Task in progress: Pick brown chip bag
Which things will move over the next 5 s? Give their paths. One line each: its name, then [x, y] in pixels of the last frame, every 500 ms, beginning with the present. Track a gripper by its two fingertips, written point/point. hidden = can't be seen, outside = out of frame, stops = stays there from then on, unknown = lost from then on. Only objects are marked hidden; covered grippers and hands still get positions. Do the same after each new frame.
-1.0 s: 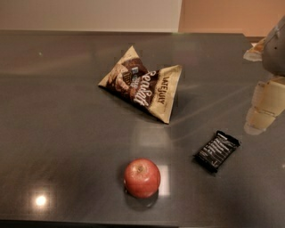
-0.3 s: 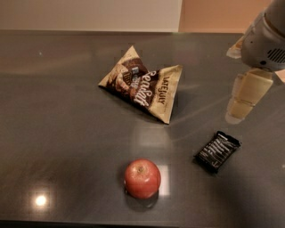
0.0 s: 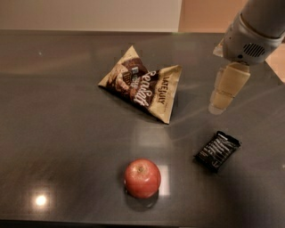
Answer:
brown chip bag: [143, 87] [143, 87] [143, 87] [143, 87] [143, 87] [143, 87] [143, 87] [142, 87] [141, 86] [143, 70] [146, 55]
robot gripper with beige fingers: [215, 111]/[215, 52] [195, 103]/[200, 50] [180, 95]/[188, 47] [172, 91]/[181, 47] [165, 91]/[174, 49] [158, 92]/[168, 53] [154, 94]/[163, 56] [156, 93]/[160, 74] [158, 90]/[159, 85] [159, 72]/[160, 67] [159, 54]/[161, 50]

